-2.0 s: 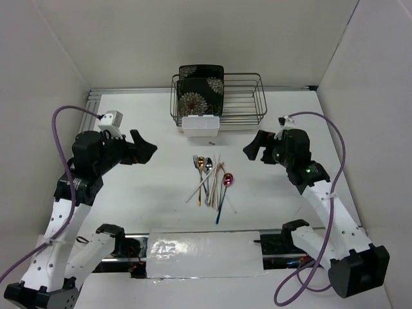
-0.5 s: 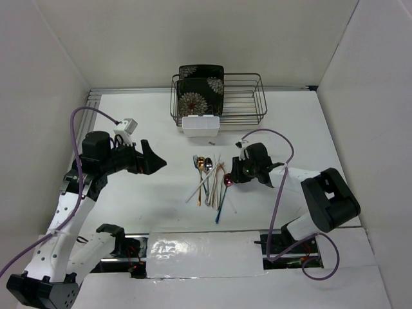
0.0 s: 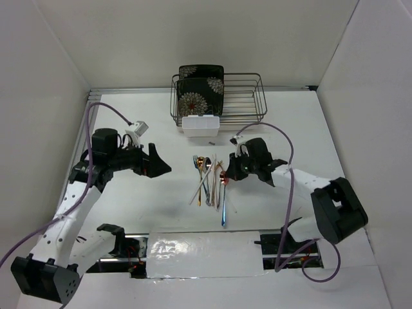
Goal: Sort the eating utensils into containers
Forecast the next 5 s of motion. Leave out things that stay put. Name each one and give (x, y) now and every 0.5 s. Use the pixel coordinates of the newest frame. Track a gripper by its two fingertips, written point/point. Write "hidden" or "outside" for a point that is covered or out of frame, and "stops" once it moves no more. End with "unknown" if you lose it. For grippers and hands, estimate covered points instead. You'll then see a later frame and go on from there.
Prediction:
iridescent spoon: (224, 196) (204, 178) (197, 185) (195, 182) (192, 172) (184, 128) (178, 100) (177, 104) (178, 112) (181, 115) (181, 116)
robot's left gripper: (157, 163)/(171, 168) (177, 151)/(183, 163) (182, 151)/(185, 161) (185, 159)/(185, 159) (181, 149)/(181, 149) (168, 96)/(168, 96) (162, 83)/(162, 83) (163, 94)/(163, 94) (165, 99)/(165, 99) (166, 99)/(177, 107) (136, 80)/(156, 91)
robot's right gripper: (225, 175)/(225, 175) (198, 154)/(198, 154) (187, 160)/(187, 160) (186, 160)/(186, 160) (199, 150)/(213, 139) (234, 141)/(253, 139) (237, 145)/(256, 144) (235, 151)/(254, 151) (220, 157)/(234, 153) (204, 157)/(213, 150) (201, 163)/(207, 158)

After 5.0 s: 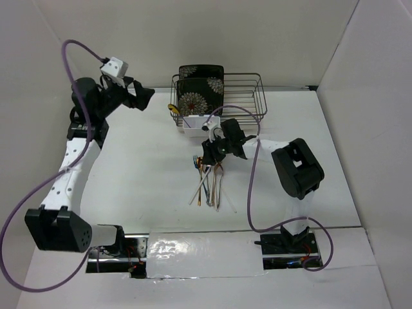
silver spoon: (208, 180) (202, 182) (206, 172) (191, 160) (182, 170) (180, 168) (182, 135) (186, 108) (184, 103) (185, 107) (188, 112)
white chopstick: (202, 182) (201, 185) (208, 193) (185, 200) stops
robot's left gripper: (134, 79)/(154, 89) (124, 83)/(145, 95) (149, 118)/(161, 133) (168, 134)/(172, 151) (181, 138)/(182, 149) (183, 145)/(183, 145) (178, 115)/(178, 115) (175, 88)/(175, 88) (174, 82)/(174, 82) (176, 93)/(176, 93) (181, 98)/(181, 98)
robot's right gripper: (201, 163)/(206, 158) (204, 161)/(204, 161) (204, 147)/(204, 147) (189, 130)/(189, 130) (175, 141)/(175, 141) (176, 138)/(176, 138) (222, 103)/(245, 96) (235, 127)/(255, 127) (232, 129)/(252, 129) (233, 129)/(253, 128) (229, 133)/(248, 132)

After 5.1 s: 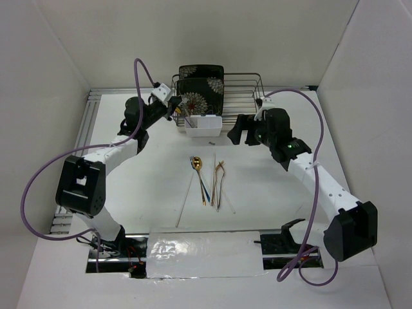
gold spoon: (200, 178) (200, 178) (200, 178) (200, 178) (201, 177) (201, 178) (196, 180) (191, 182) (190, 181) (186, 146) (181, 98)
robot's left gripper: (181, 98)/(181, 98) (170, 90)/(185, 101) (136, 77)/(158, 88) (135, 126)/(155, 135) (135, 135)/(155, 144) (151, 154)/(165, 164) (167, 161)/(175, 172) (172, 163)/(175, 170) (175, 166)/(175, 166) (171, 142)/(171, 142) (158, 77)/(158, 77)
robot's right gripper: (229, 134)/(247, 133) (213, 145)/(231, 141) (198, 163)/(213, 157) (197, 166)/(206, 162) (197, 162)/(198, 161) (198, 164)/(198, 164) (181, 161)/(181, 161) (177, 162)/(177, 162) (176, 163)/(176, 163) (197, 140)/(214, 130) (238, 136)/(258, 136)

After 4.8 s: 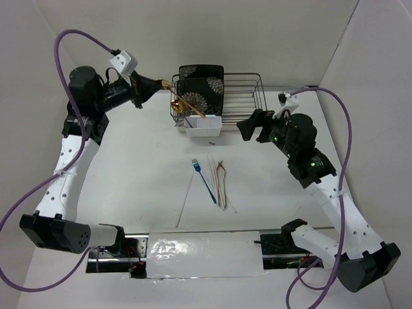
gold spoon: (182, 99) (179, 97) (180, 103) (183, 113) (184, 118) (183, 122) stops
ornate rose-gold fork: (219, 184) (219, 184) (219, 184) (219, 184) (219, 184) (219, 184) (219, 184) (219, 184) (219, 184) (218, 182) (214, 173)
dark copper fork: (224, 184) (224, 184) (224, 184) (224, 184) (224, 184) (224, 184) (224, 184) (224, 184) (224, 184) (223, 181) (216, 171)
robot's left gripper: (162, 84)/(162, 84) (158, 81)/(158, 81) (168, 91)/(168, 91) (176, 104)/(176, 104) (169, 99)/(183, 113) (132, 85)/(153, 92) (135, 135)/(154, 140) (137, 142)/(155, 147) (138, 143)/(156, 147) (139, 151)/(156, 157) (159, 170)/(169, 174)
robot's right gripper: (237, 123)/(258, 121) (243, 137)/(263, 139) (240, 138)/(261, 139) (240, 138)/(261, 139) (231, 144)/(251, 144) (213, 164)/(231, 161) (225, 169)/(234, 168) (225, 174)/(233, 172) (223, 173)/(228, 172) (223, 167)/(223, 167) (211, 155)/(211, 155)

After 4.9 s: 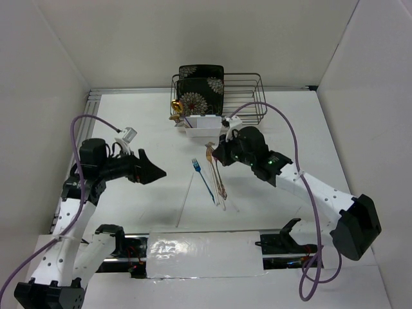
ornate rose-gold fork: (215, 173) (208, 173) (199, 174) (199, 174) (200, 175) (202, 175) (201, 172) (192, 170) (195, 171) (212, 173) (210, 170)
dark copper fork: (218, 171) (210, 173) (201, 174) (201, 174) (202, 175) (203, 175) (205, 174) (208, 174) (216, 174) (226, 173) (222, 169)
robot's left gripper: (154, 168)/(166, 172) (175, 164)/(182, 171) (187, 154)/(196, 160) (190, 150)/(198, 153) (192, 151)/(197, 153) (195, 151)/(200, 154) (198, 150)/(201, 154) (198, 148)/(201, 153) (187, 144)/(187, 144) (192, 144)/(196, 150) (204, 154)/(212, 162)
robot's right gripper: (213, 153)/(213, 153) (204, 154)/(204, 154) (194, 154)/(194, 154) (195, 157)/(195, 157) (197, 156)/(197, 156) (201, 156)/(201, 156) (204, 156)/(204, 156) (206, 154)/(206, 154) (223, 151)/(223, 151) (223, 156)/(223, 156) (218, 150)/(218, 150)

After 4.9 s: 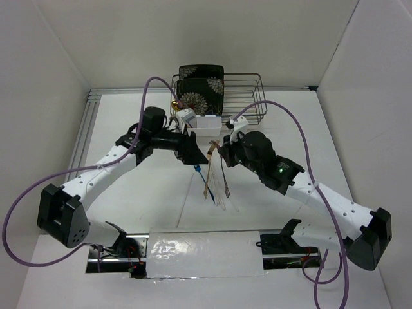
ornate rose-gold fork: (209, 171) (213, 170) (213, 168) (196, 162) (176, 145) (165, 134) (157, 135) (151, 133) (147, 129) (143, 124) (142, 124)
dark copper fork: (223, 169) (220, 169) (219, 168) (217, 167) (222, 176) (226, 181) (217, 155) (204, 119) (199, 101) (202, 106) (200, 115)
robot's left gripper: (201, 152)/(208, 161) (207, 153)/(214, 160) (212, 156)/(214, 159) (204, 152)/(205, 155) (195, 145)/(195, 146) (183, 124)/(183, 124) (173, 123)/(173, 123) (164, 125)/(164, 125) (157, 113)/(157, 113) (153, 111)/(153, 111) (152, 111)/(152, 111)
robot's right gripper: (219, 149)/(219, 149) (216, 151)/(216, 151) (214, 150)/(214, 150) (214, 148)/(214, 148) (211, 148)/(211, 148) (220, 167)/(220, 167) (216, 140)/(216, 140) (204, 90)/(204, 90) (195, 85)/(195, 85) (198, 88)/(198, 88) (194, 104)/(204, 97)

